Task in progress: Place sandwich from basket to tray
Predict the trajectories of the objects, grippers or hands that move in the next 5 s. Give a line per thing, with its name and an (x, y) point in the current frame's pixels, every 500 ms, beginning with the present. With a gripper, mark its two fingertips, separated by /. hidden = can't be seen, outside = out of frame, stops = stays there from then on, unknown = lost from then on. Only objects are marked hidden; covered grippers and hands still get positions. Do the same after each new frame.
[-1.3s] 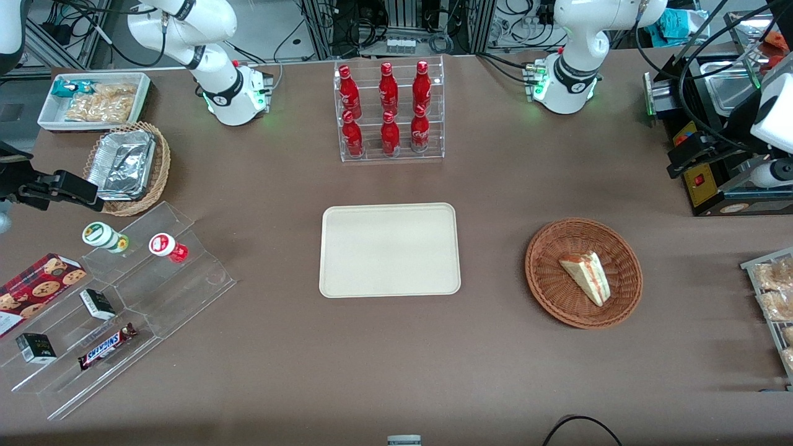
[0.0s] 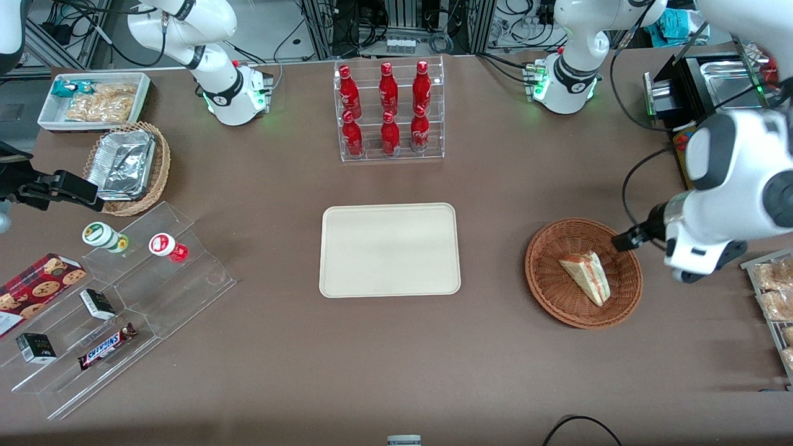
triangular sandwich: (587, 276) (587, 276) (587, 276) (586, 276) (535, 262) (449, 251) (401, 250) (393, 250) stops
gripper: (616, 240)/(651, 220) (591, 279)/(616, 255) (579, 276)/(602, 254) (582, 271)/(592, 262) (541, 255)/(548, 252) (439, 235)/(446, 233) (392, 239)/(400, 239) (383, 240)/(401, 239) (425, 233)/(465, 227) (534, 219)/(577, 215) (616, 201)/(662, 198)

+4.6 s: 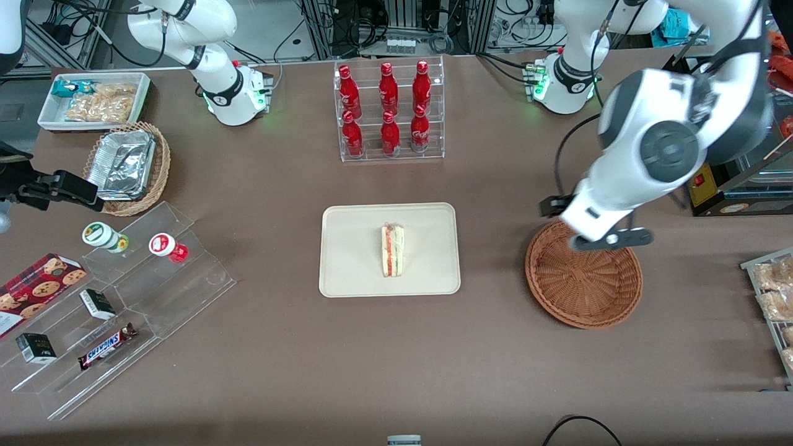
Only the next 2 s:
gripper: (551, 214)/(594, 209) (625, 201)/(672, 198) (649, 202)/(698, 197) (660, 178)/(711, 172) (670, 172)/(720, 165)

